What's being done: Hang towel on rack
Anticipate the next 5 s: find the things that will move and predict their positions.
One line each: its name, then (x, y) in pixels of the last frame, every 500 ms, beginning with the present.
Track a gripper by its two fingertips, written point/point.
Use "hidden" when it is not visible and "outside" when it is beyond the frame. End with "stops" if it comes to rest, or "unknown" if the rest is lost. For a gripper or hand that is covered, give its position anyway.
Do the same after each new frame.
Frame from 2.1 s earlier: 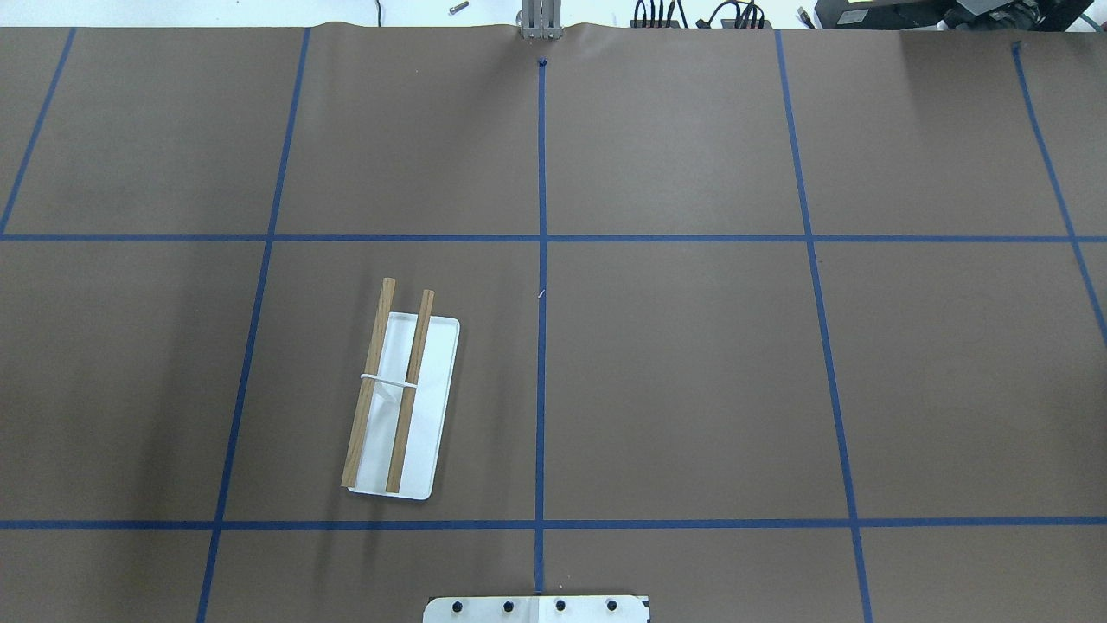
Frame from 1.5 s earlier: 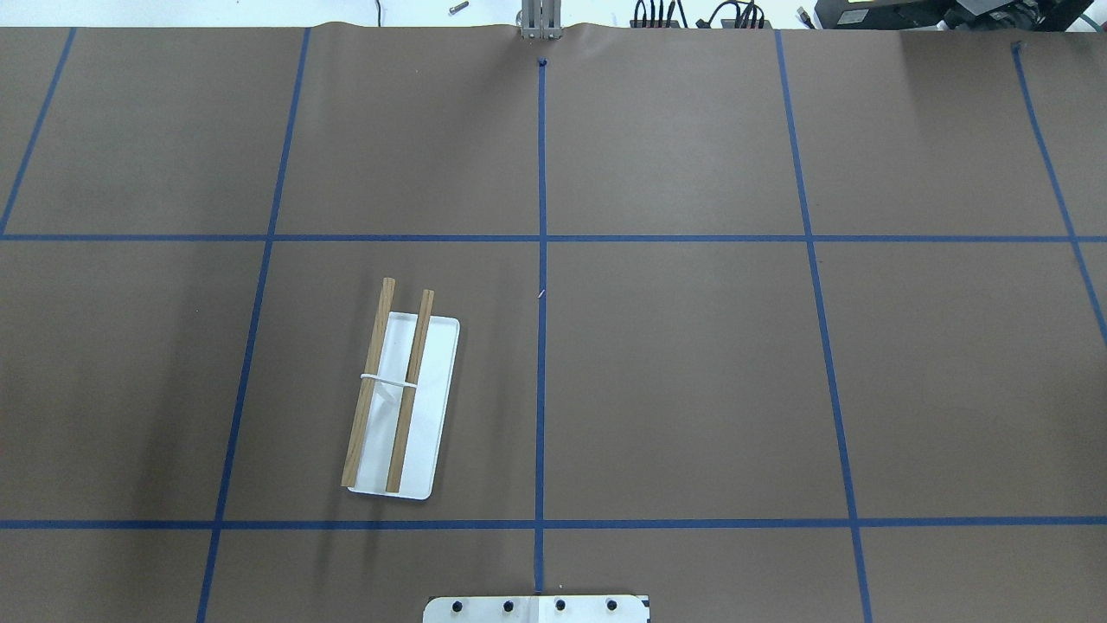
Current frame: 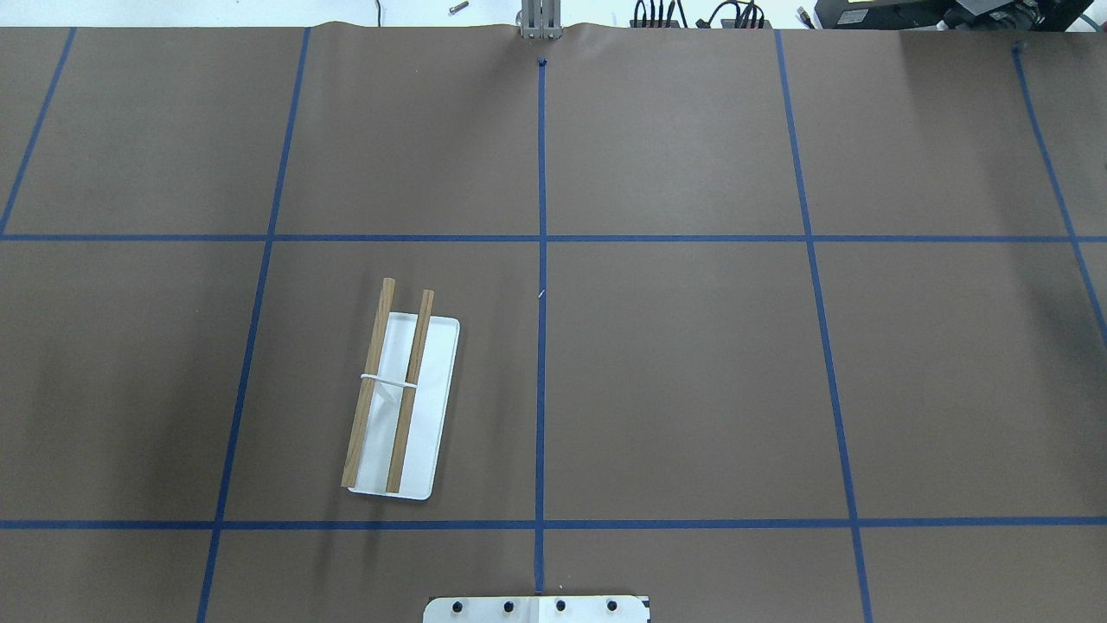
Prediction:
blue towel: hidden (993, 118) (870, 136) (734, 197) (678, 229) (661, 242) (661, 243) (664, 246) (664, 251) (658, 252) (592, 249)
robot's left gripper: outside outside (140, 114)/(202, 77) (331, 132)/(384, 77) (494, 169)/(541, 101) (591, 203)/(637, 128) (614, 224)/(659, 154) (632, 212)/(655, 177) (645, 195)/(645, 195) (642, 191)/(642, 191) (618, 171)/(618, 171)
robot's right gripper: outside (1054, 54)/(1057, 55) (913, 61)/(917, 62) (755, 144)/(759, 144) (696, 182)/(700, 183) (686, 192)/(690, 192) (688, 193)/(692, 193) (689, 193)/(693, 194) (689, 193)/(693, 194) (693, 196)/(700, 196) (694, 203)/(760, 205)

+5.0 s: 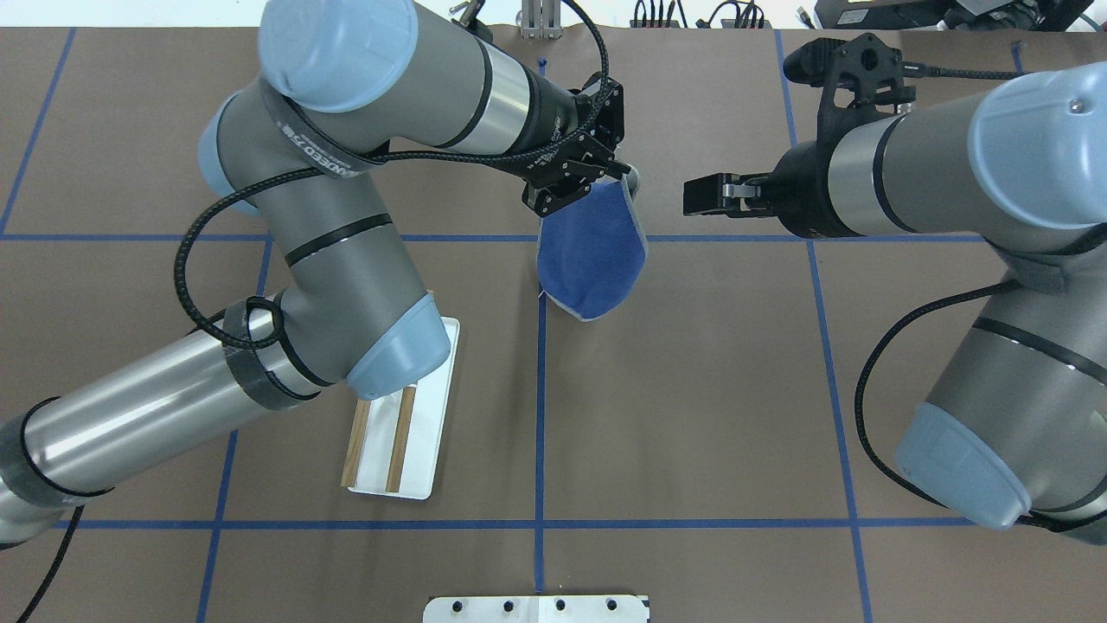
blue towel: (592, 247) (572, 289) (508, 338) (514, 400) (423, 384) (390, 377) (402, 378) stops
robot's left gripper: (619, 171)/(620, 171) (545, 203)/(545, 202) (504, 286)/(504, 286) (461, 338)/(462, 337) (314, 329)/(315, 329) (238, 308)/(238, 307) (219, 298)/(244, 278) (64, 223)/(121, 191) outside outside outside
robot's right gripper: (693, 203)/(757, 205) (762, 202)/(837, 193) (816, 194)/(889, 182) (834, 182)/(905, 172) (832, 179)/(903, 170) (830, 178)/(901, 170) (837, 172)/(908, 163) (936, 163)/(1007, 148) (1090, 185)/outside outside outside

